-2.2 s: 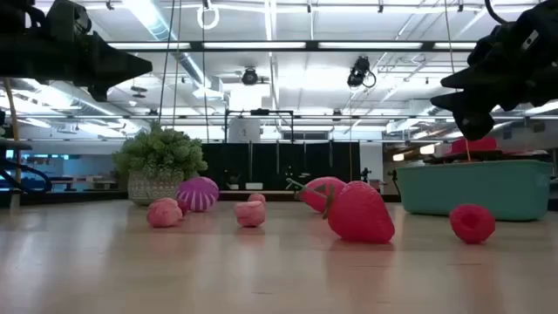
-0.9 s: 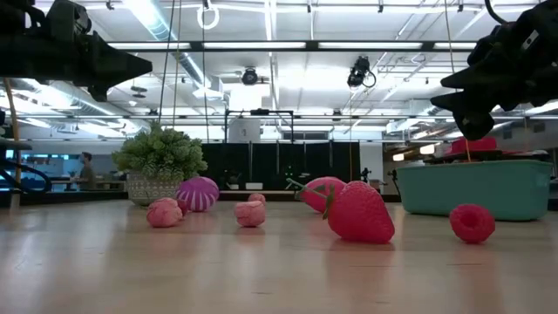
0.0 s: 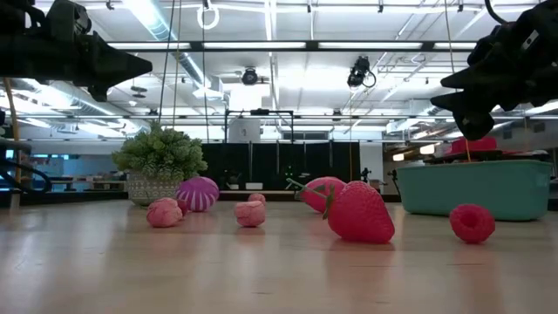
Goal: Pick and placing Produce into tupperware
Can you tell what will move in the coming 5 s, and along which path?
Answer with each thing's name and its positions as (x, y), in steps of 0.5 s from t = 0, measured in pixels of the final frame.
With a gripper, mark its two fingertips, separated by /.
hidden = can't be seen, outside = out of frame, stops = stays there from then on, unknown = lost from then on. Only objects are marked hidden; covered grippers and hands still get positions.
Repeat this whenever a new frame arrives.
robot's left gripper: (152, 67)/(152, 66) (152, 68)/(152, 66) (152, 68)/(152, 66) (152, 67)/(152, 66) (152, 63)/(151, 61) (151, 51)/(151, 49) (152, 54)/(152, 50) (152, 61)/(152, 49) stops
robot's right gripper: (441, 82)/(431, 100) (441, 82)/(431, 100) (441, 82)/(431, 100) (441, 82)/(431, 100) (441, 82)/(431, 100) (441, 82)/(430, 98) (427, 87)/(421, 97) (424, 46)/(422, 53) (414, 78)/(408, 87) (366, 112)/(350, 117) (340, 165)/(320, 167)

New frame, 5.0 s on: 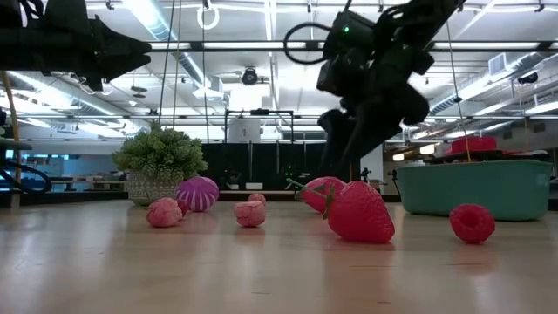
smooth pink-red toy fruit: (323, 194) (322, 188) (329, 176) (389, 136) (430, 165) hidden hidden hidden hidden hidden hidden
robot's left gripper: (150, 58)/(152, 48) (151, 60)/(152, 50) (151, 59)/(152, 50) (151, 59)/(152, 50) (151, 60)/(152, 50) (151, 59)/(152, 50) (151, 59)/(152, 50) (153, 42)/(154, 30) (175, 23)/(180, 17) (177, 42)/(181, 38) (175, 48)/(179, 44)
robot's right gripper: (340, 165)/(320, 167) (338, 209)/(319, 207) (324, 188)/(315, 189) (401, 134)/(397, 139) (437, 181)/(427, 184) (439, 162)/(425, 167) (336, 73)/(326, 86) (314, 124)/(306, 127) (263, 159)/(263, 159) (243, 206)/(247, 202) (250, 214)/(254, 212)

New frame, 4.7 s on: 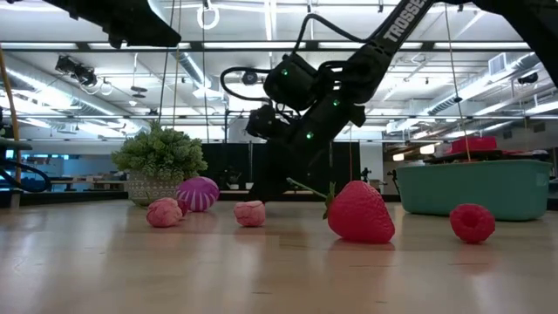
robot's left gripper: (177, 43)/(181, 39) (174, 52)/(177, 48) (173, 53)/(177, 50) (171, 58)/(175, 55) (172, 58)/(175, 55) (172, 57)/(175, 54) (172, 58)/(174, 55) (169, 64)/(171, 62) stops
robot's right gripper: (244, 213)/(249, 208) (255, 210)/(257, 210) (315, 140)/(316, 143) (441, 162)/(442, 164) (469, 182)/(467, 185) (399, 76)/(394, 91) (515, 37)/(455, 75) outside outside outside (521, 202)/(500, 200)

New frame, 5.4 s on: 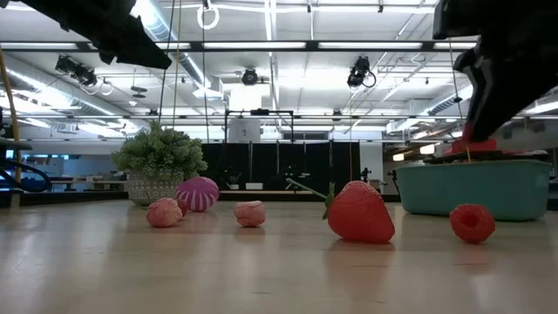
small red berry: (474, 133) (473, 158) hidden hidden hidden hidden hidden hidden hidden hidden hidden
red raspberry: (472, 223) (472, 223) (472, 223) (472, 223) (472, 223) (472, 223) (472, 223) (482, 223) (496, 224) (507, 224) (508, 223)
robot's right gripper: (474, 141)/(469, 140) (470, 169)/(467, 163) (461, 190)/(460, 182) (422, 158)/(423, 153) (423, 45)/(404, 71) (495, 190)/(455, 188) (491, 196)/(453, 196) (485, 255)/(444, 242) (502, 263)/(468, 251) (511, 267)/(476, 255) (544, 239)/(493, 228)

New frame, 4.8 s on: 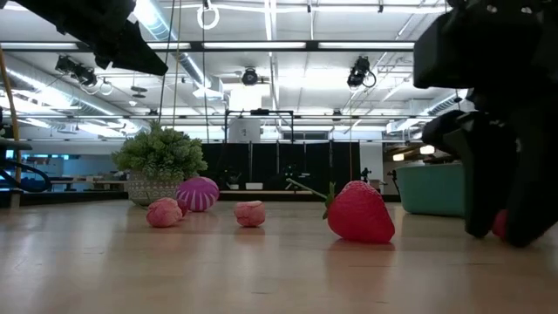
red raspberry: (513, 224) (502, 222) (493, 219) (464, 214) (419, 200) hidden hidden hidden hidden hidden hidden
robot's left gripper: (164, 72)/(167, 69) (164, 72)/(167, 70) (164, 72)/(167, 69) (164, 72)/(167, 69) (164, 72)/(167, 69) (164, 72)/(167, 69) (164, 72)/(167, 69) (164, 72)/(167, 69) (167, 68)/(170, 64) (178, 100)/(177, 95) (187, 159)/(182, 163)
robot's right gripper: (523, 252)/(483, 242) (528, 240)/(483, 226) (510, 236)/(473, 223) (475, 227)/(460, 222) (405, 202)/(401, 195) (421, 131)/(422, 124) (482, 168)/(483, 160) (479, 186)/(479, 176) (441, 174)/(441, 163) (347, 89)/(355, 81) (349, 82)/(356, 75)

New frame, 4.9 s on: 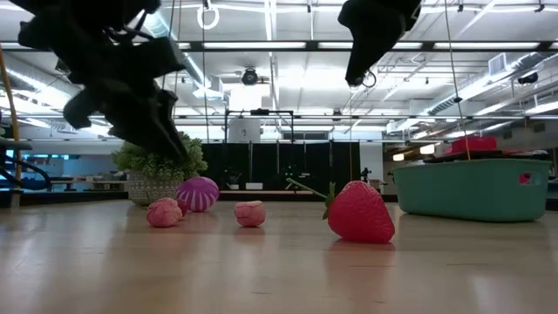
purple striped toy onion: (198, 194) (198, 194) (191, 194) (147, 192) (118, 194) (74, 194) (68, 194) (64, 194) (77, 182) (91, 171) (119, 152)
robot's left gripper: (186, 157)/(180, 160) (193, 166)/(186, 170) (206, 185)/(200, 195) (215, 176)/(208, 190) (157, 175)/(149, 185) (128, 180)/(116, 190) (102, 176)/(95, 188) (83, 181)/(75, 194) (73, 197)/(65, 213) (77, 201)/(72, 212) (156, 149)/(152, 153)
robot's right gripper: (349, 82)/(356, 75) (349, 83)/(357, 76) (350, 83)/(358, 77) (348, 84)/(357, 78) (352, 84)/(359, 78) (349, 89)/(355, 82) (348, 93)/(354, 85) (347, 94)/(353, 85) (347, 94)/(353, 85) (348, 94)/(353, 85) (374, 97)/(375, 88)

